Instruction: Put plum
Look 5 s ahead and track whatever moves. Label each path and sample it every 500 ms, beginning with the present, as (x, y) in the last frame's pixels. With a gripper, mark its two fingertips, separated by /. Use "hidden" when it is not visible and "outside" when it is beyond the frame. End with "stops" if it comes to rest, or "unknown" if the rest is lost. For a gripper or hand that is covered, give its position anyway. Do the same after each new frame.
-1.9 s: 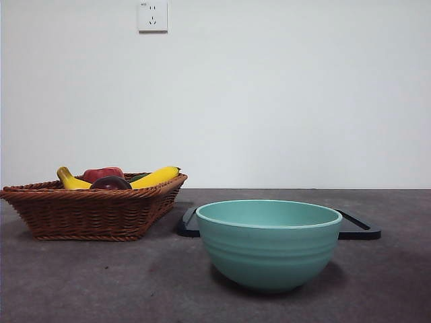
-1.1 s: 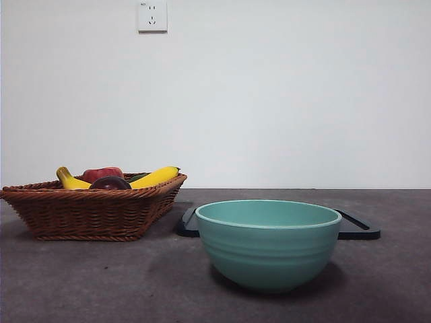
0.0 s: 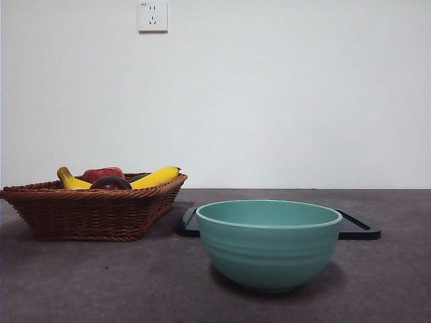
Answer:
dark purple plum: (111, 196) (111, 196) (111, 196) (111, 196) (111, 196) (111, 195) (124, 132) (220, 101) (263, 209) (265, 233) (267, 233)
left gripper: outside outside outside (57, 108)/(112, 88) (82, 178)/(131, 174) (93, 197)/(129, 195) (104, 131)/(144, 134) (197, 107)/(249, 101) (241, 205)/(296, 218) (243, 227)/(291, 240) (248, 184)/(300, 183)

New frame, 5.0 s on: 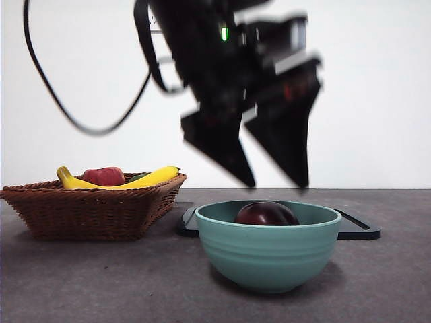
dark purple plum: (267, 233) (267, 233) (267, 233) (267, 233) (267, 233) (265, 227) (260, 183) (268, 168) (259, 196) stops
teal ribbed bowl: (269, 244) (269, 244) (269, 244) (269, 244) (269, 244) (268, 237) (261, 192) (263, 174) (261, 203) stops
left gripper: (253, 188)/(304, 188) (145, 99)/(190, 81) (78, 37)/(112, 10) (62, 30)/(93, 0) (61, 31)/(91, 0) (61, 30)/(92, 0) (62, 30)/(92, 0) (62, 30)/(92, 0) (61, 31)/(91, 0) (63, 29)/(93, 0) (69, 25)/(99, 0)
right gripper: outside outside outside (409, 7)/(430, 42) (339, 158)/(384, 182) (313, 205)/(340, 216) (298, 176)/(310, 181) (294, 162)/(302, 165) (288, 187)/(300, 191) (294, 139)/(318, 145) (341, 24)/(366, 38)

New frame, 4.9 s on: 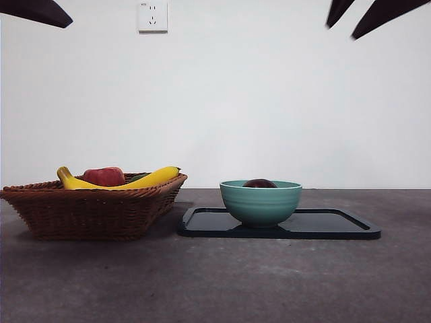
dark purple plum: (259, 196) (259, 196) (259, 196) (259, 196) (259, 196) (259, 196) (259, 196) (258, 196) (258, 196) (257, 179) (197, 70)
left gripper: (69, 24)/(100, 0) (68, 26)/(98, 0) (67, 28)/(98, 0) (86, 37)/(117, 0) (154, 69)/(188, 30) (225, 120)/(260, 105) (243, 172)/(275, 167) (248, 194)/(277, 193) (249, 194)/(276, 195) (247, 176)/(272, 177) (180, 65)/(210, 64)
right gripper: (329, 26)/(354, 38) (374, 19)/(396, 40) (403, 14)/(424, 41) stops

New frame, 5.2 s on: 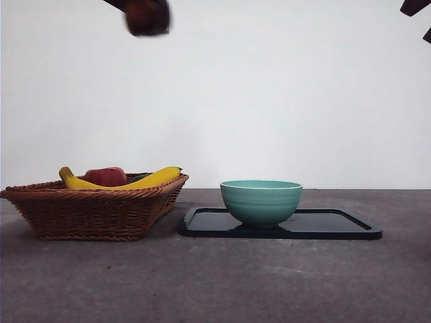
dark purple plum: (147, 15) (83, 107) (104, 176) (110, 195) stops
teal ribbed bowl: (260, 203) (260, 203) (260, 203) (260, 203) (260, 203) (260, 203) (260, 203) (260, 203) (260, 203) (261, 191) (266, 149)
left gripper: (129, 11)/(162, 9) (62, 101)/(95, 98) (89, 171)/(119, 172) (93, 170)/(126, 168) (86, 110)/(123, 101) (48, 30)/(77, 0) (37, 32)/(66, 0) stops
right gripper: (405, 13)/(426, 40) (401, 11)/(424, 39) (400, 10)/(423, 38) (399, 9)/(421, 37) (399, 9)/(421, 37) (399, 9)/(421, 37) (397, 10)/(420, 38) (352, 45)/(389, 70) (300, 131)/(334, 142) (287, 176)/(316, 184) (296, 137)/(309, 142)

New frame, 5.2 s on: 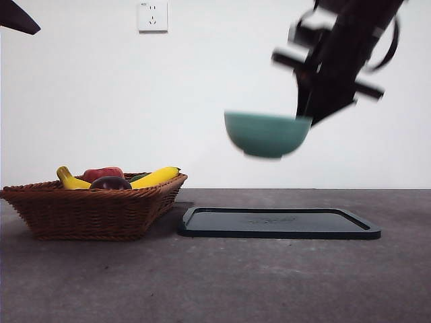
teal ribbed bowl: (267, 134) (288, 83) (275, 211) (273, 244) stops
left gripper: (37, 32)/(66, 0) (37, 32)/(66, 0) (37, 32)/(66, 0) (37, 32)/(66, 0) (37, 32)/(66, 0) (37, 32)/(66, 0) (39, 25)/(63, 0) (44, 10)/(55, 0) outside outside outside
right gripper: (299, 122)/(307, 127) (328, 64)/(342, 72) (308, 190)/(320, 195) (301, 223)/(323, 224) (310, 157)/(346, 164) (359, 39)/(392, 68) (386, 19)/(412, 51) (394, 29)/(408, 44) (397, 34)/(405, 41) stops

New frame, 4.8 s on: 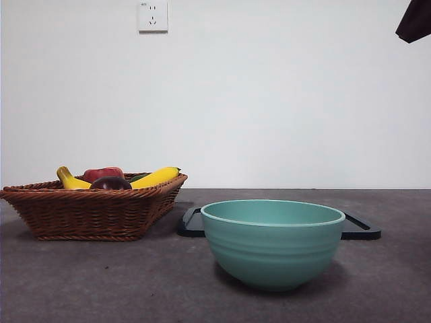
right gripper: (397, 34)/(405, 41) (397, 34)/(405, 41) (398, 30)/(406, 37) (404, 13)/(412, 20) outside outside outside outside outside outside outside

